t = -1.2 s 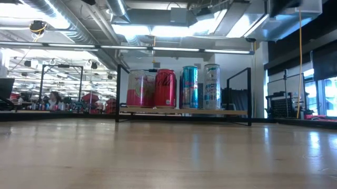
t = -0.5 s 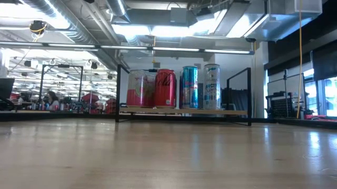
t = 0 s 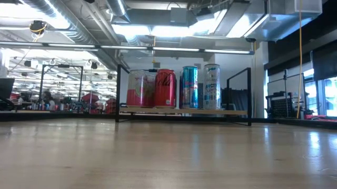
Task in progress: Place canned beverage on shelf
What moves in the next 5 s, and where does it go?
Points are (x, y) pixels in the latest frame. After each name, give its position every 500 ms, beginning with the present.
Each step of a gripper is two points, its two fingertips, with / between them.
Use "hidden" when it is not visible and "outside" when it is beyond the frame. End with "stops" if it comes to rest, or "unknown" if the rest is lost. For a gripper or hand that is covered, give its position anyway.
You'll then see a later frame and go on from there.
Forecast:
silver Celsius Arctic Vibe can: hidden hidden hidden hidden (259, 81) (267, 89) stops
robot's left gripper: (94, 3)/outside (94, 3)/outside (94, 3)/outside (94, 2)/outside outside outside (97, 0)/outside (99, 1)/outside stops
robot's right gripper: outside outside outside (255, 21)/(251, 30) (274, 62)/(263, 68) (278, 60)/(259, 72) (271, 16)/(266, 31) (281, 29)/(283, 49) (265, 37)/(264, 54) (259, 52)/(260, 67) (254, 58)/(255, 66)

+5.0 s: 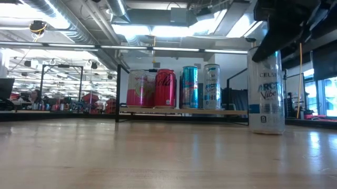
silver Celsius Arctic Vibe can: (266, 90) (229, 63) (219, 85) (216, 85) stops
robot's left gripper: (100, 2)/outside (100, 2)/outside (101, 1)/outside (102, 1)/outside (102, 1)/outside outside outside outside outside (78, 15)/(77, 14) (69, 33)/(69, 33)
robot's right gripper: (254, 58)/(255, 66) (222, 38)/(227, 44) (212, 66)/(219, 68) (208, 69)/(215, 72) (205, 62)/(216, 68) outside/(202, 15) outside (239, 17)/(239, 19) (250, 26)/(249, 28) (273, 18)/(271, 20) (274, 40)/(273, 42)

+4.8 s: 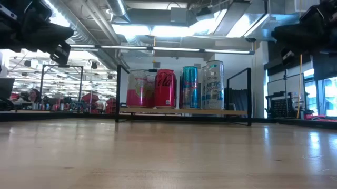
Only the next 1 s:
robot's left gripper: (73, 33)/(73, 33) (65, 32)/(65, 32) (65, 33)/(65, 32)
robot's right gripper: (276, 27)/(275, 29) (275, 42)/(273, 44) (275, 43)/(273, 45)

